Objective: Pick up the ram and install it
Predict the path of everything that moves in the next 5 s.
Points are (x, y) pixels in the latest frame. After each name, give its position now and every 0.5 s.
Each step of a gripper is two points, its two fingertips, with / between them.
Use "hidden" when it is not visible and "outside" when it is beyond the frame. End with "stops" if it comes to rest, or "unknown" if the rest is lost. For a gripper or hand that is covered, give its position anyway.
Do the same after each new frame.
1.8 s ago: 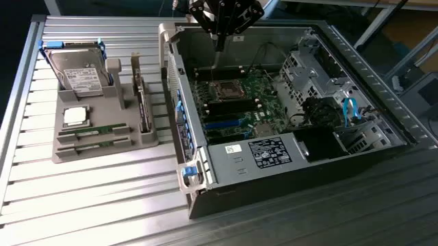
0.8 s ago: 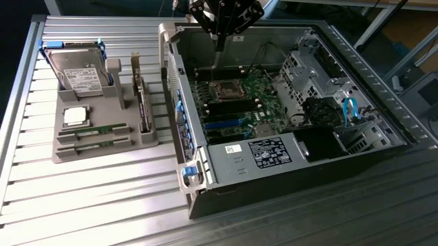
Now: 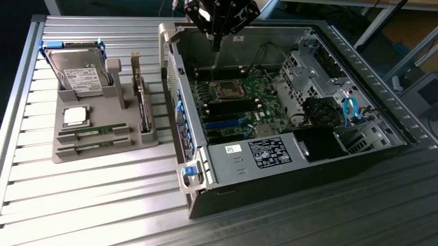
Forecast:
gripper: (200, 54)/(200, 54) (195, 54)/(195, 54) (189, 55)/(189, 55) (184, 55)/(184, 55) (177, 55)/(177, 55) (170, 55)/(170, 55) (165, 56)/(164, 56) (159, 56)/(159, 56) (153, 56)/(152, 56) (148, 56)/(147, 56) (142, 57)/(142, 57)

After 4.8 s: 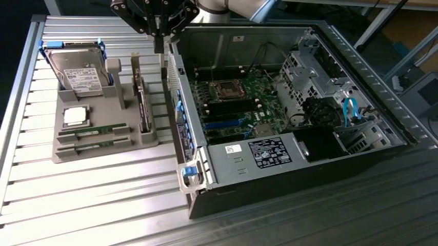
gripper: (144, 57)/(144, 57) (138, 57)/(138, 57) (129, 57)/(129, 57) (122, 58)/(121, 58) (113, 58)/(113, 58) (106, 58)/(106, 58) (97, 59)/(97, 59) (90, 59)/(90, 59) (82, 60)/(82, 60) (75, 60)/(75, 60) (66, 60)/(66, 60)

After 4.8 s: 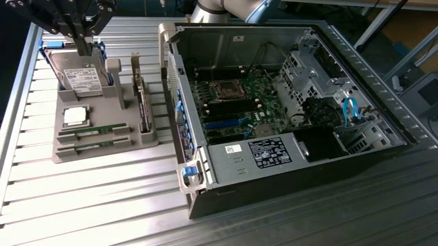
gripper: (69, 60)/(69, 60) (62, 60)/(61, 60) (59, 61)/(59, 61) stops

